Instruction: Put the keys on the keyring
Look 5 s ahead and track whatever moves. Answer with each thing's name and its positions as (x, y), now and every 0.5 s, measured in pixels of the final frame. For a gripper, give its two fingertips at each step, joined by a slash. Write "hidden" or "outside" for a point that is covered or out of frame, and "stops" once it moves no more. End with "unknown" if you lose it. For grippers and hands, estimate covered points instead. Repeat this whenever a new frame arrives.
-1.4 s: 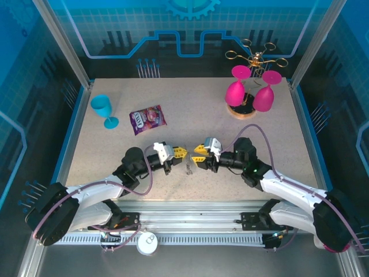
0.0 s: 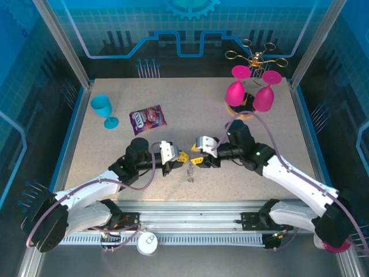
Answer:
robot's right gripper: (192, 160)/(193, 151) (193, 158)/(194, 152) (192, 157)/(192, 157) (192, 159)/(193, 152) (191, 155)/(191, 154) (190, 158)/(190, 152) (191, 161)/(191, 156) (195, 162)/(196, 154) (192, 159)/(193, 154) (191, 159)/(191, 159) (193, 163)/(194, 152)

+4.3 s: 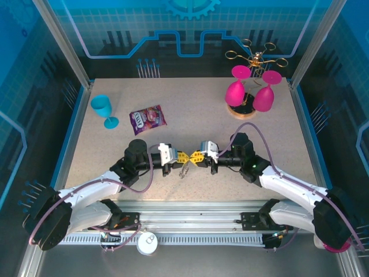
metal keyring holder plate: (186, 164) (190, 168) (191, 170) (189, 165) (189, 163) (190, 165) (190, 167) stops
robot's right gripper: (191, 159)/(191, 158) (191, 158)/(190, 157) (196, 163)/(198, 153) (194, 165)/(195, 155) (193, 163)/(194, 158) (194, 161)/(194, 160) (195, 164)/(195, 163) (200, 161)/(201, 152) (195, 159)/(196, 155) (195, 159)/(195, 158) (193, 163)/(193, 157)

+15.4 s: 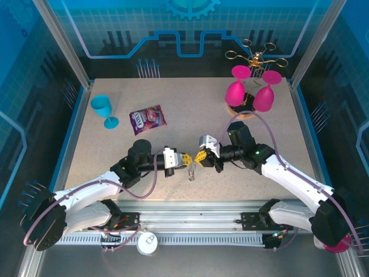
metal keyring holder plate: (192, 166) (189, 168) (189, 166) (192, 165) (181, 160) (165, 154) (150, 149) (166, 156) (186, 164) stops
key with pale green tag: (194, 165) (194, 167) (195, 163) (196, 161) (184, 156) (170, 151) (155, 146) (179, 158) (205, 170) stops
robot's left gripper: (192, 160)/(192, 160) (194, 157)/(194, 158) (194, 156)/(194, 156) (194, 156)/(194, 156) (191, 155)/(191, 155) (173, 138)/(183, 154) (118, 125)/(141, 127) (111, 128)/(133, 126) (115, 131)/(136, 127) (109, 136)/(130, 131) (119, 133)/(139, 133)
robot's right gripper: (196, 160)/(196, 160) (199, 163)/(201, 151) (197, 164)/(200, 153) (192, 159)/(193, 153) (197, 152)/(198, 152) (185, 132)/(185, 132) (149, 135)/(149, 134) (180, 158)/(180, 157) (216, 161)/(213, 150) (236, 139)/(247, 133) (242, 137)/(255, 135)

